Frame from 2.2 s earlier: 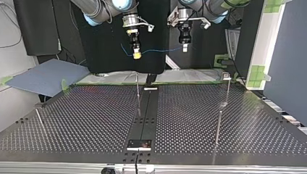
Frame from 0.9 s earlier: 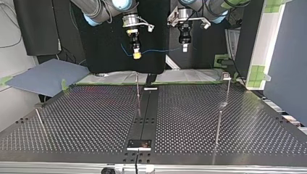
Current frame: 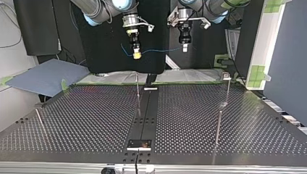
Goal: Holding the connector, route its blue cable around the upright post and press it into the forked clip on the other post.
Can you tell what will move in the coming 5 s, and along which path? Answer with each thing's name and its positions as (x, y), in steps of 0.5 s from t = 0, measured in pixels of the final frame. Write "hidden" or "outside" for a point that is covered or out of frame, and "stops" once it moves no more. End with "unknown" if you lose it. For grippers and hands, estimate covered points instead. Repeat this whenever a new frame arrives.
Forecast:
blue cable with connector: (158, 50) (158, 50) (158, 50) (158, 50) (158, 50) (158, 50) (158, 50) (159, 50) (159, 50) (162, 44) (163, 45)
robot's left gripper: (185, 50) (185, 50) (185, 50) (185, 50) (185, 50) (185, 50) (185, 50) (185, 50) (184, 48) (184, 42) (184, 49)
robot's right gripper: (137, 55) (137, 55) (137, 55) (137, 55) (137, 55) (137, 55) (137, 55) (137, 55) (138, 55) (143, 47) (143, 49)

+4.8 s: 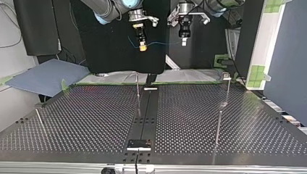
blue cable with connector: (162, 43) (163, 49) (165, 57) (168, 68) (175, 80) (186, 92) (192, 105) (194, 118) (193, 120) (190, 120) (184, 122)
robot's left gripper: (184, 44) (187, 52) (191, 60) (199, 74) (214, 88) (244, 103) (269, 118) (262, 132) (258, 141) (250, 138) (232, 131)
robot's right gripper: (143, 47) (142, 52) (141, 60) (141, 72) (138, 84) (143, 91) (144, 103) (146, 113) (147, 115) (144, 116) (140, 116)

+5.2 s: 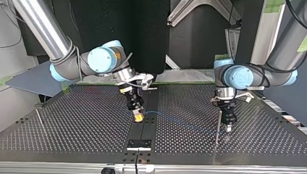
blue cable with connector: (181, 122) (180, 119) (178, 114) (175, 110) (171, 107) (168, 103) (166, 101) (164, 98) (163, 95) (163, 92) (165, 88)
robot's left gripper: (229, 130) (223, 130) (222, 128) (220, 127) (219, 127) (220, 127) (220, 124) stops
robot's right gripper: (140, 115) (141, 110) (140, 101) (137, 94) (130, 87) (122, 79) (118, 77) (114, 71) (110, 64) (109, 64) (111, 60)

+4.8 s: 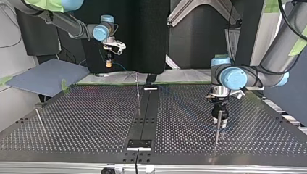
blue cable with connector: (164, 89) (166, 85) (174, 76) (176, 73) (176, 75) (175, 77) stops
robot's left gripper: (221, 124) (221, 124) (221, 124) (221, 124) (221, 124) (221, 124) (214, 119) (210, 111) (210, 98) (220, 100) (240, 110)
robot's right gripper: (110, 63) (113, 55) (117, 51) (115, 56) (112, 61) (110, 67) (107, 73) stops

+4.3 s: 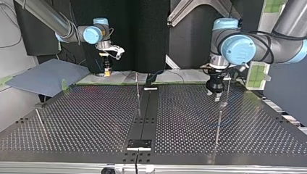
robot's left gripper: (214, 97) (232, 106) (241, 112) (229, 104) (230, 103) (233, 99) (235, 100) (238, 105) (235, 107) (234, 119) (241, 127)

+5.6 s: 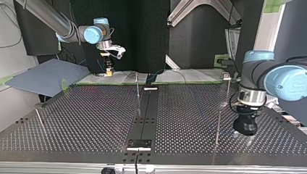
robot's left gripper: (244, 140) (236, 142) (234, 141) (234, 144) (232, 139) (228, 130) (229, 125) (233, 127) (231, 126) (230, 120) (231, 113)

